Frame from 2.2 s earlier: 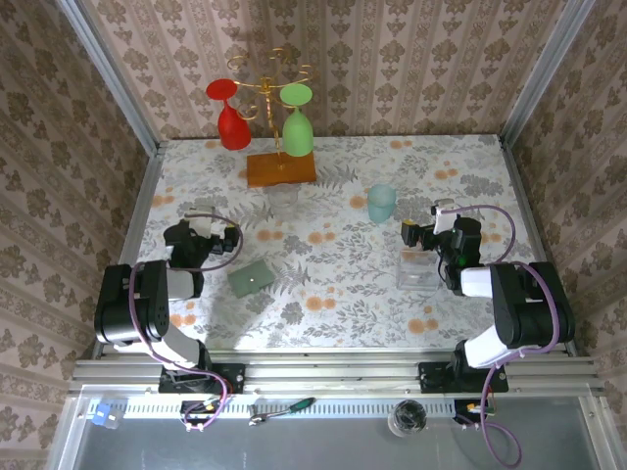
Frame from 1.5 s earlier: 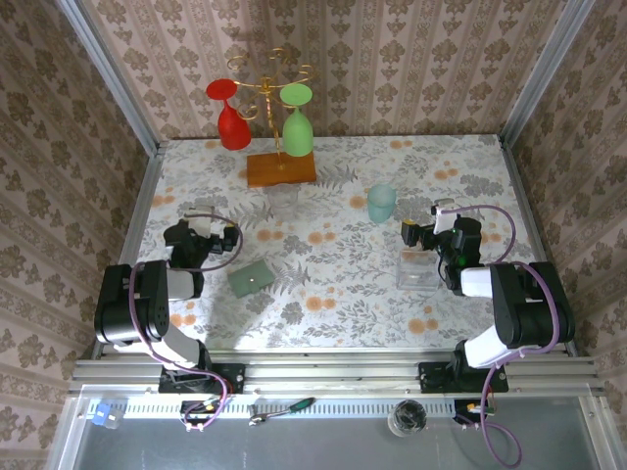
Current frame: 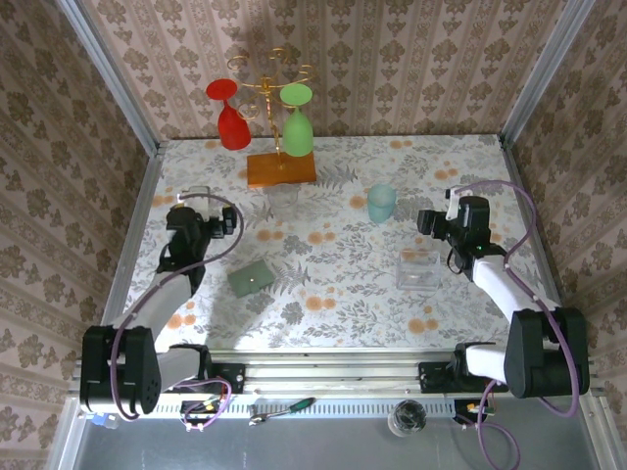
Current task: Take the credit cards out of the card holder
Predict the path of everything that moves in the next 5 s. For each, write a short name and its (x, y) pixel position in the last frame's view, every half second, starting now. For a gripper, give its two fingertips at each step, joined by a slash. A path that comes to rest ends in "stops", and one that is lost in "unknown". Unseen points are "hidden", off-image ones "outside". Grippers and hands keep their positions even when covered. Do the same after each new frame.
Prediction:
clear plastic box: (418, 270) (418, 270) (418, 269) (418, 269) (418, 267) (408, 260) (380, 249) (341, 224) (331, 212) stops
robot's left gripper: (190, 204)/(226, 204) (204, 212)/(236, 204) (211, 219)/(241, 209) (212, 219)/(242, 209) (213, 220)/(242, 210) (214, 221)/(243, 211) (215, 222)/(245, 212) (217, 226)/(246, 216) (221, 231)/(249, 221) (223, 237)/(250, 226) (225, 239)/(252, 229)
robot's right gripper: (425, 213)/(453, 214) (438, 239)/(452, 242) (438, 251)/(446, 254) (437, 252)/(441, 253) (436, 259)/(440, 260) (434, 261)/(434, 261) (400, 238)/(400, 238) (358, 209)/(358, 209) (347, 199)/(347, 199) (350, 200)/(350, 200) (348, 200)/(353, 200)

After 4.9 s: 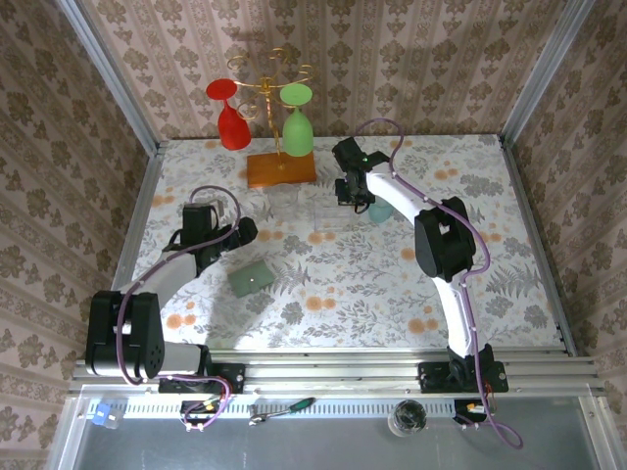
green card holder: (251, 278) (251, 278) (251, 278) (252, 279) (263, 286) (268, 286) (276, 282) (298, 271) (309, 270) (318, 269) (319, 269)
robot's left gripper: (224, 238)/(251, 228) (229, 245)/(256, 234) (240, 257)/(265, 246) (243, 264)/(269, 254) (249, 283)/(279, 276) (253, 286)/(285, 284) (262, 283)/(288, 283) (287, 271)/(312, 269) (302, 268)/(327, 265) (304, 272)/(325, 267) (302, 273)/(321, 268)
robot's right gripper: (348, 200)/(353, 200) (347, 196)/(352, 196) (345, 196)/(350, 197) (345, 199)/(350, 199) (348, 203)/(354, 203) (349, 206)/(354, 206) (350, 207)/(355, 207) (358, 211)/(364, 212) (357, 214)/(363, 215) (354, 226)/(360, 227) (345, 235)/(351, 235)

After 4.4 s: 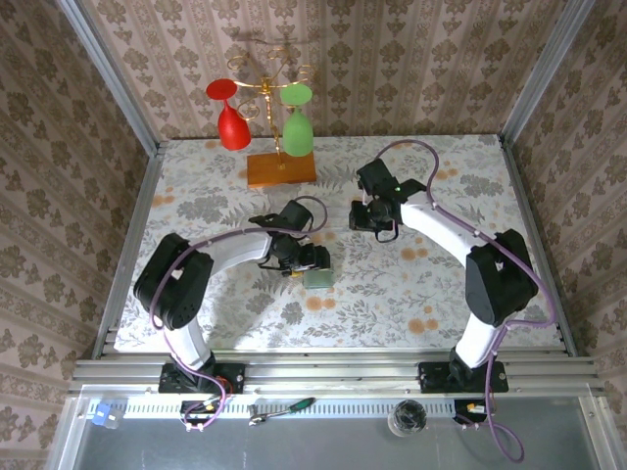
robot's left gripper: (303, 271)/(325, 267) (303, 274)/(323, 269) (285, 270)/(302, 262) (274, 269)/(290, 259) (272, 270)/(288, 259) (272, 270)/(287, 259) (276, 269)/(291, 258) (292, 268)/(304, 260) (305, 267)/(305, 266) stops
robot's right gripper: (354, 224)/(360, 224) (346, 234)/(353, 234) (327, 259)/(334, 259) (320, 263)/(329, 262) (319, 267)/(329, 265) (319, 268)/(329, 266) (322, 268)/(327, 267) (324, 267)/(324, 267) (312, 270)/(312, 270) (314, 269)/(314, 269) (323, 269)/(323, 269)

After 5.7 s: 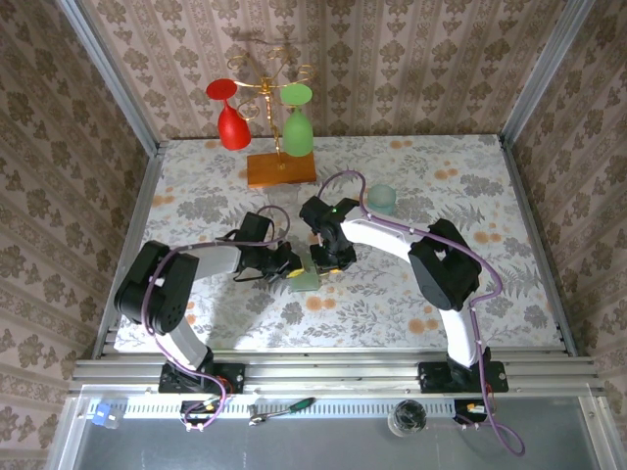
green card holder: (303, 272) (305, 272) (305, 272) (305, 272) (305, 272) (307, 271) (307, 267) (308, 264) (312, 262) (310, 261) (302, 260)
robot's left gripper: (302, 269)/(303, 269) (287, 268)/(288, 268) (285, 271)/(285, 271) (291, 270)/(291, 270) (300, 271)/(300, 271) (301, 273)/(301, 272) (304, 272)/(304, 272) (306, 272)/(306, 271) (306, 272)/(306, 272) (302, 271)/(302, 271) (291, 267)/(293, 266)
robot's right gripper: (324, 272)/(332, 271) (307, 264)/(317, 262) (303, 272)/(313, 269) (310, 272)/(312, 271) (313, 270)/(313, 270) (316, 268)/(316, 268) (319, 258)/(319, 258) (321, 253)/(321, 253) (344, 232)/(344, 232) (329, 247)/(339, 244) (314, 254)/(329, 250)

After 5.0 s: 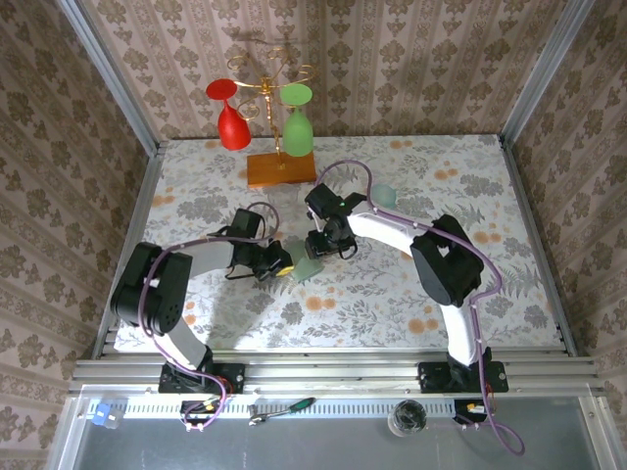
green card holder: (302, 260) (302, 260) (302, 260) (309, 259) (317, 258) (320, 258) (316, 261) (314, 263) (321, 264) (326, 265) (327, 265)
robot's left gripper: (291, 267)/(293, 266) (289, 264)/(291, 263) (288, 264)/(290, 263) (288, 266)/(290, 264) (289, 259)/(290, 258) (294, 247)/(295, 246) (295, 248)/(295, 248) (295, 250)/(295, 250) (300, 259)/(300, 258) (298, 264)/(298, 264) (298, 266)/(298, 266)
robot's right gripper: (314, 254)/(329, 250) (310, 253)/(320, 251) (317, 251)/(321, 250) (317, 253)/(320, 253) (332, 256)/(332, 256) (342, 244)/(343, 244) (331, 244)/(331, 244) (332, 245)/(333, 245) (355, 256)/(355, 256) (361, 262)/(361, 262) (362, 263)/(363, 263)

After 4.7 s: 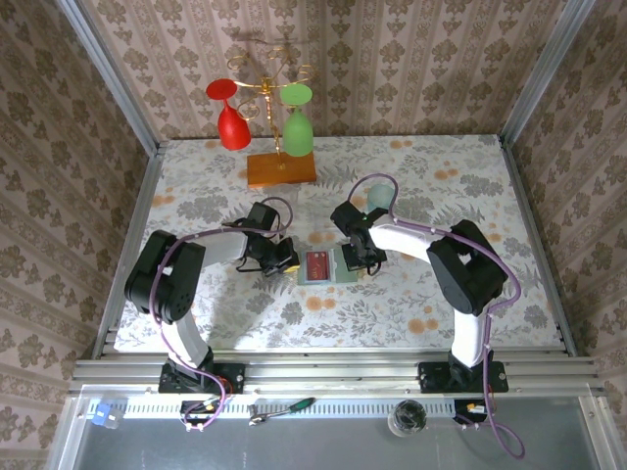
robot's right gripper: (361, 263)/(362, 263) (361, 263)/(365, 263) (363, 266)/(375, 262) (368, 267)/(383, 263) (374, 268)/(388, 265) (373, 262)/(388, 259) (352, 255)/(366, 254) (344, 262)/(361, 262) (344, 261)/(365, 262) (345, 263)/(366, 264) (344, 256)/(364, 258)

